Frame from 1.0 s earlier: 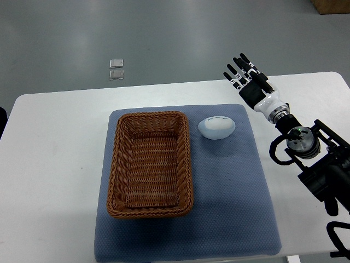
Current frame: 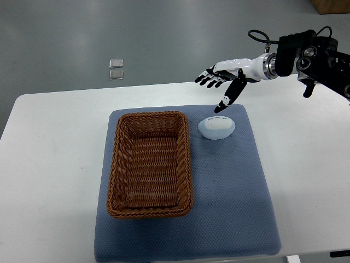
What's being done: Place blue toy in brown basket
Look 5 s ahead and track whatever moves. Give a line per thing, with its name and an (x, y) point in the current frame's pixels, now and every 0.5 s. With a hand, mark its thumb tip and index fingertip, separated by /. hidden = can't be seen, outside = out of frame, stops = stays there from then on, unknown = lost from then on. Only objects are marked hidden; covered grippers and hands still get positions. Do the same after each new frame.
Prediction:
light blue plush toy: (217, 128) (217, 128) (217, 128) (217, 128) (215, 129) (208, 98) (181, 123) (153, 147) (133, 166) (141, 166) (141, 168)
black and white robot hand: (217, 111)/(196, 81) (219, 124)/(199, 95) (221, 136)/(203, 109) (223, 137)/(207, 112) (219, 135)/(211, 116) (213, 102)/(208, 83) (186, 127)/(179, 107) (159, 153)/(151, 131) (140, 170)/(129, 146) (155, 159)/(133, 128) (183, 98)/(163, 65)

